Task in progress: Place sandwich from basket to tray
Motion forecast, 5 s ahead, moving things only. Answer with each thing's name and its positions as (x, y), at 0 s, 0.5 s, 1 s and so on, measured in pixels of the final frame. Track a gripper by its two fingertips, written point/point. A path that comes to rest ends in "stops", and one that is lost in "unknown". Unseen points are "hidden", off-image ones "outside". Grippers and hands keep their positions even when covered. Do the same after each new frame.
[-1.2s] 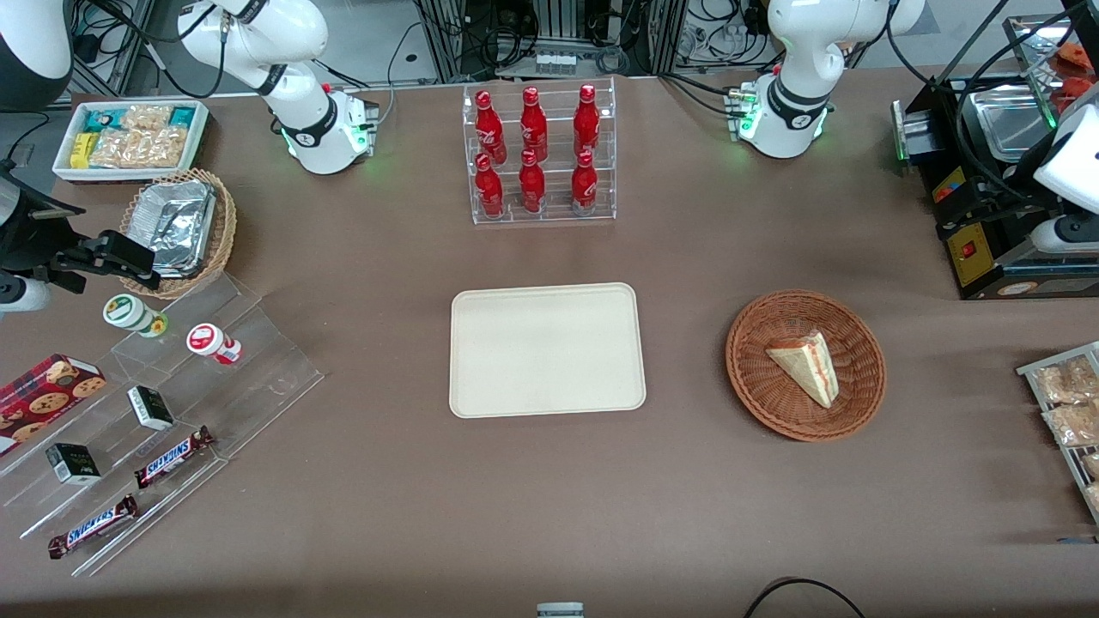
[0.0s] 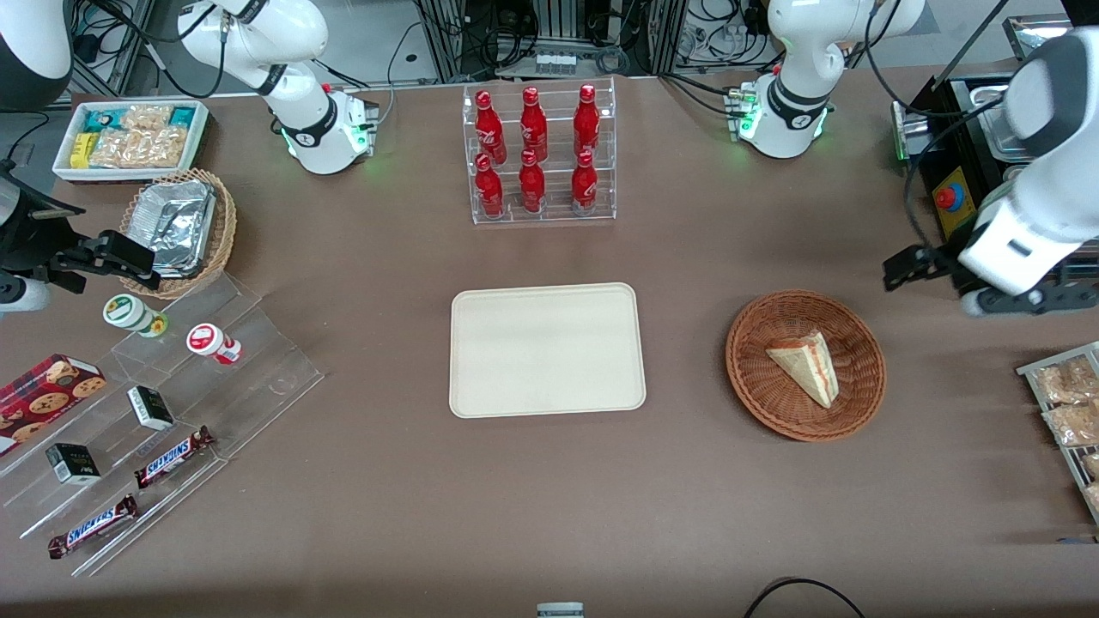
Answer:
triangular sandwich: (807, 366) (807, 366) (807, 366) (807, 366) (807, 366) (810, 365) (797, 351) (735, 332) (629, 334) (572, 338) (552, 338)
gripper: (889, 285)/(951, 281) (838, 343)/(886, 326) (813, 360)/(854, 338) (800, 361)/(837, 338) (793, 368)/(828, 346) (799, 362)/(814, 353) (815, 333)/(825, 328) (724, 309)/(736, 305) (611, 302)/(622, 300) (558, 315)/(569, 315) (549, 317)/(560, 317)

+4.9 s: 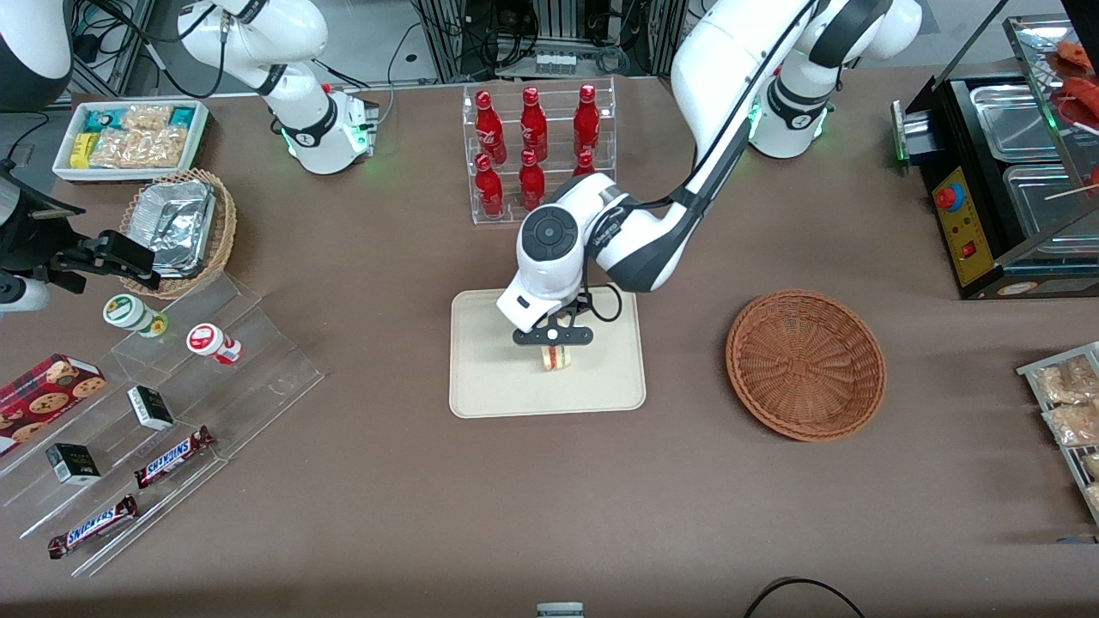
gripper: (549, 317)/(559, 317) (549, 314)/(559, 315) (543, 325)/(553, 326) (530, 329)/(556, 331) (520, 322)/(567, 322) (548, 320)/(599, 312) (649, 308)/(706, 288) (755, 292)/(818, 275) (855, 259)/(924, 251) (897, 234)/(967, 231) (945, 225)/(1017, 222)

